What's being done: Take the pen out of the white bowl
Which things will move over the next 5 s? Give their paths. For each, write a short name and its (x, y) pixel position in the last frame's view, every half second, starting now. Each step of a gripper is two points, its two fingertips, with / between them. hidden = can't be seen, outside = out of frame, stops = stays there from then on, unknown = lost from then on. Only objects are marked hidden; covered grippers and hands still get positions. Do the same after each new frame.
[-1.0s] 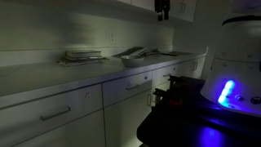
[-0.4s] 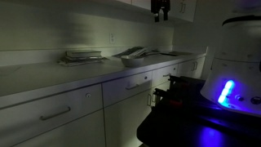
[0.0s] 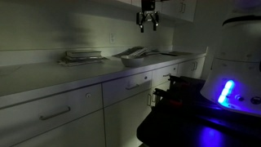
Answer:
dark pen: hidden hidden hidden hidden hidden hidden hidden hidden hidden (129, 49) (122, 50)
gripper: (154, 31)/(142, 33) (145, 40)/(132, 42) (140, 46)/(129, 47) (137, 53)/(129, 54) (133, 59)/(129, 59) (130, 62)/(126, 61) (132, 64)/(128, 63) (133, 64)/(130, 64) (132, 64)/(130, 64) (131, 55)/(130, 55) (122, 51)/(120, 51)

